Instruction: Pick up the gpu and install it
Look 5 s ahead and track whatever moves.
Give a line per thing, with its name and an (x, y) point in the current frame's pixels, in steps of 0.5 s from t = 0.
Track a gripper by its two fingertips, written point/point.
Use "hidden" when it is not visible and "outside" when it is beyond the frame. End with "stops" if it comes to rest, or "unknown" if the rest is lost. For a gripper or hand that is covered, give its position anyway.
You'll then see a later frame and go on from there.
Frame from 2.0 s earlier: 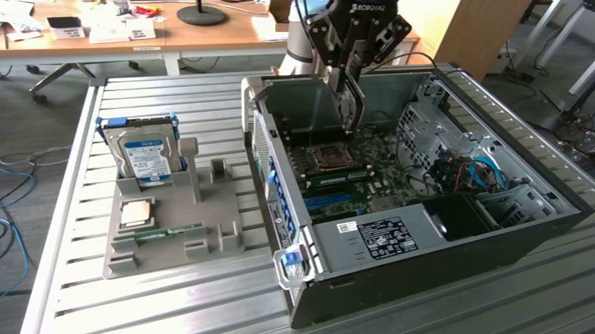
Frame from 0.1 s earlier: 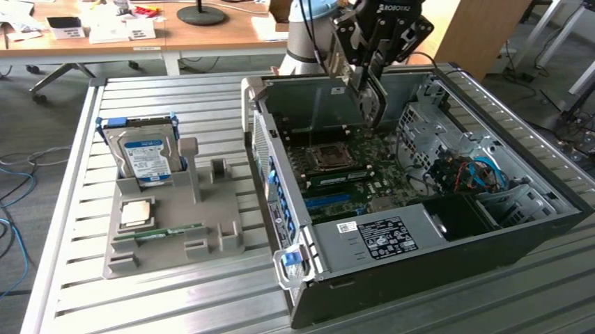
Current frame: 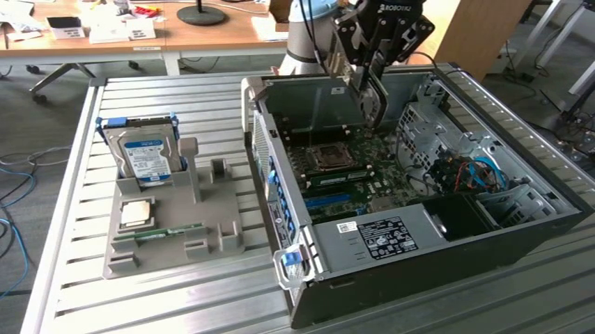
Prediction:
graphics card: (363, 87) (367, 87) (371, 87) (373, 87) (376, 87) (378, 86) (381, 86) (383, 85) (387, 85) (391, 84) (396, 83)
gripper: (370, 85)/(359, 86) (374, 85)/(363, 85) (378, 84)/(367, 85) (378, 84)/(367, 85) (379, 84)/(368, 85) (383, 84)/(372, 85) (386, 84)/(376, 84) (389, 83)/(379, 84) (393, 83)/(382, 84) (397, 83)/(387, 83) (402, 82)/(391, 83)

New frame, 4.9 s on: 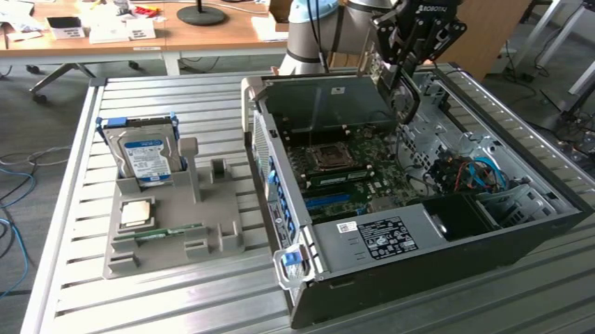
graphics card: (395, 83) (401, 82) (406, 81) (412, 80) (417, 79) (422, 78) (425, 78) stops
gripper: (401, 82)/(391, 83) (406, 82)/(396, 83) (414, 81)/(404, 82) (420, 81)/(410, 81) (426, 80)/(416, 81) (431, 80)/(422, 80) (435, 79)/(425, 80) stops

